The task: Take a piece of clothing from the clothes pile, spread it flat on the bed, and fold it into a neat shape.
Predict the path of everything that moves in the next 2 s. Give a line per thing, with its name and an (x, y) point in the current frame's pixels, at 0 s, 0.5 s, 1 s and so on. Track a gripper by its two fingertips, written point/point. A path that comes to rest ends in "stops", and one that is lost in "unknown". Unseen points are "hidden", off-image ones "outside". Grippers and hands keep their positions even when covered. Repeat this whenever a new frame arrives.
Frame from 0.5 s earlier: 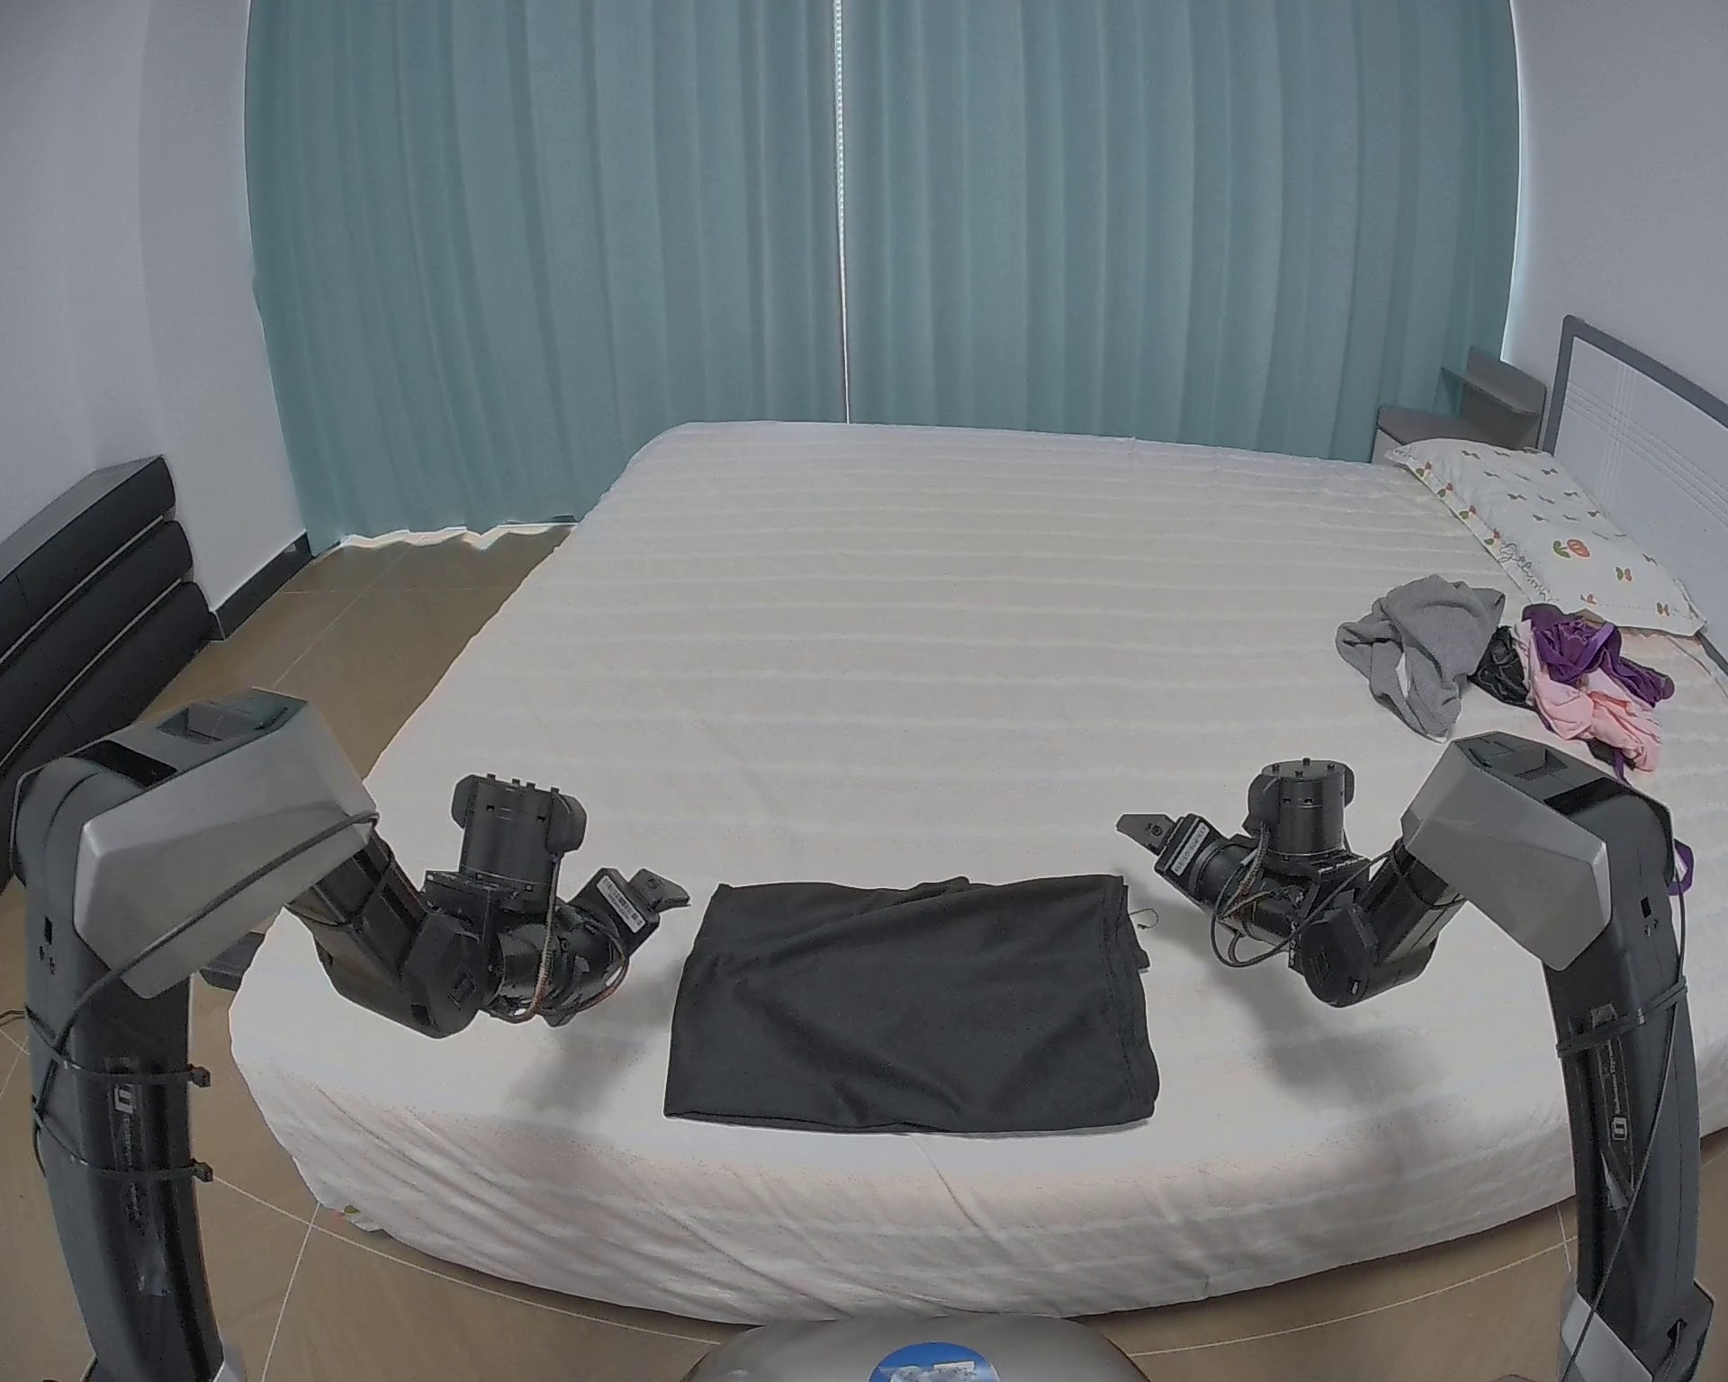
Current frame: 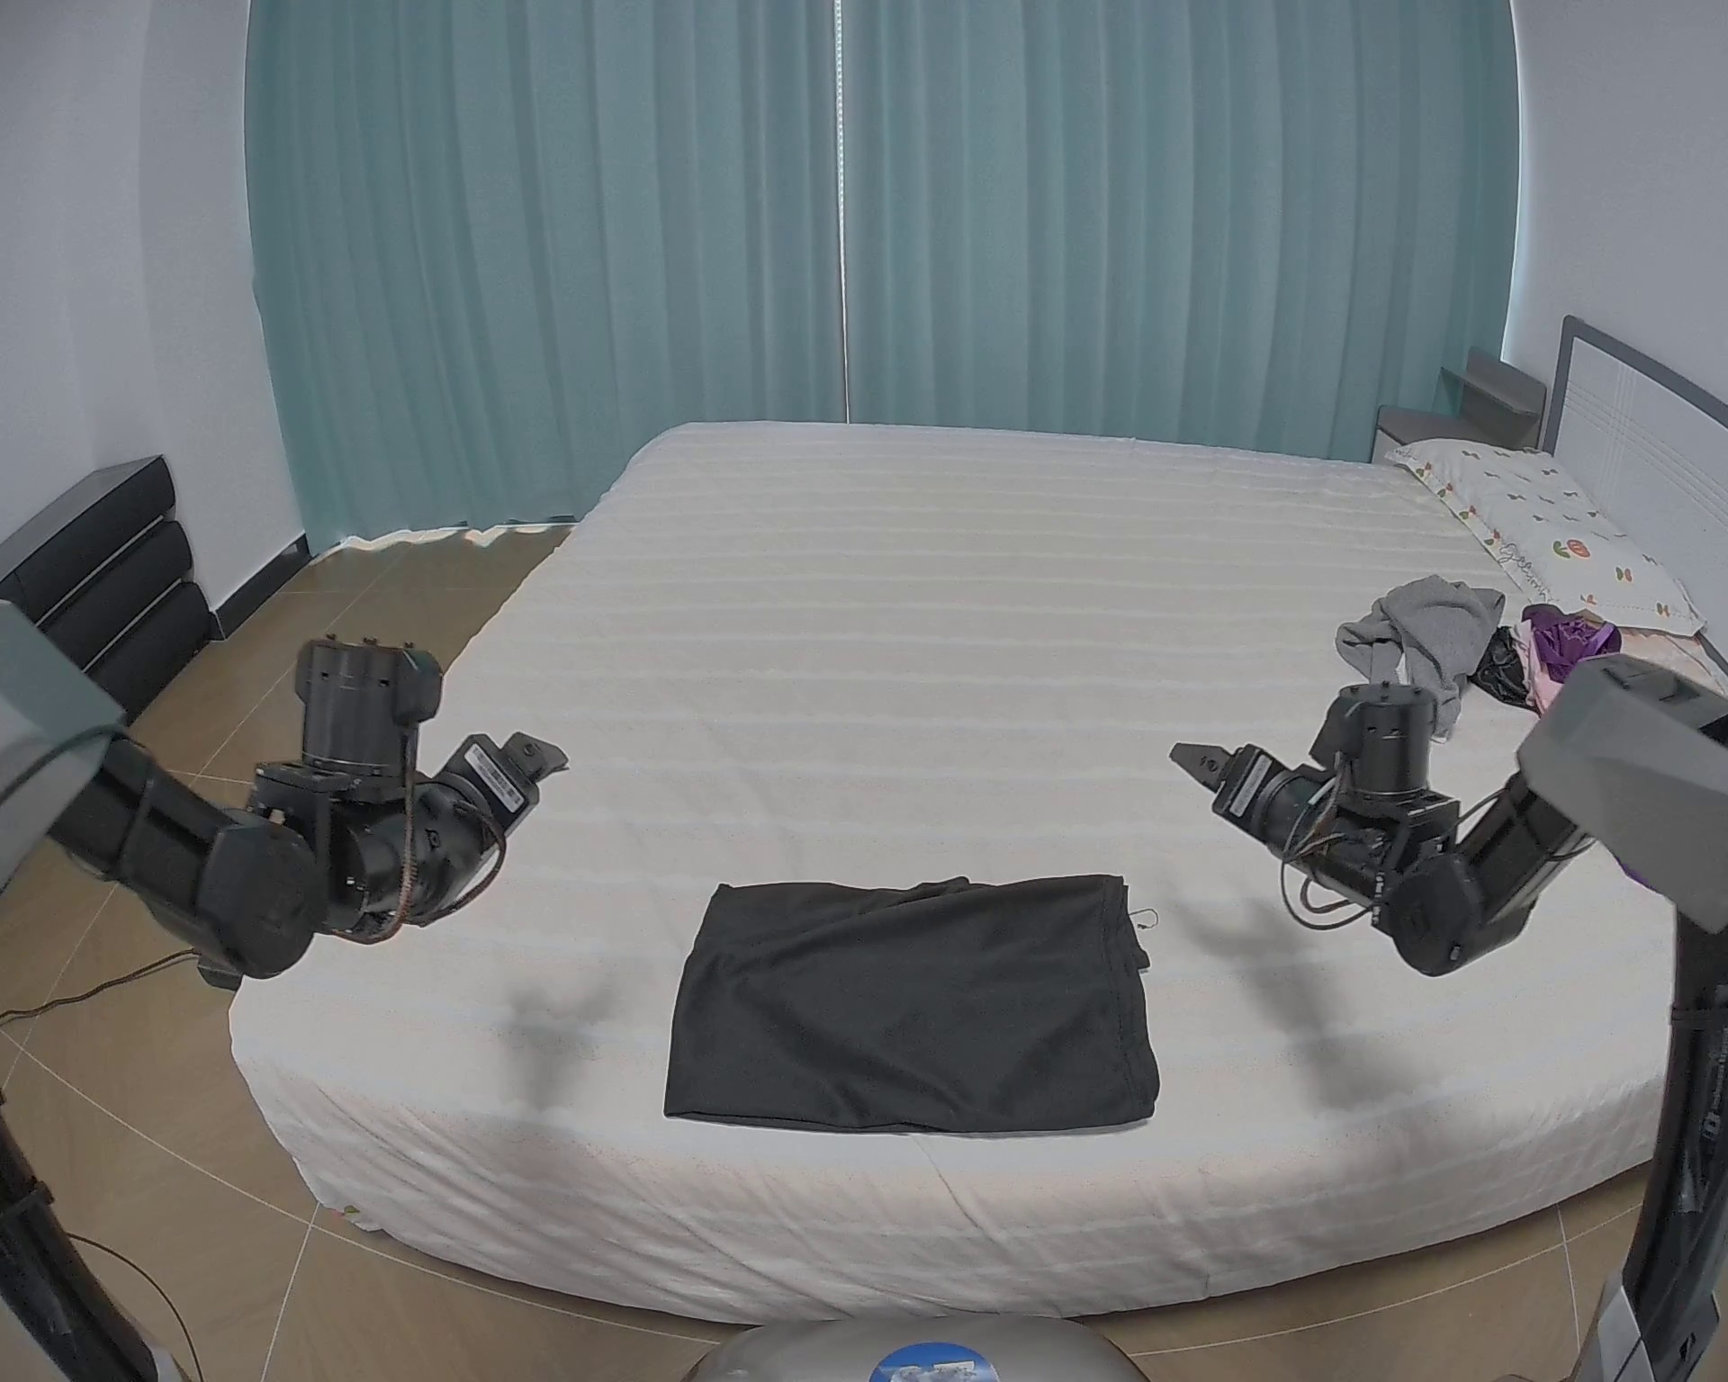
robot's left gripper: (472, 865)/(560, 767) (252, 819)/(353, 712) (53, 952)/(130, 895) outside/(8, 1021) outside/(50, 1126)
robot's right gripper: (1179, 756)/(1261, 813) (1364, 777)/(1458, 808) (1538, 917)/(1620, 906) (1582, 1157)/(1674, 1092) (1651, 1153)/outside

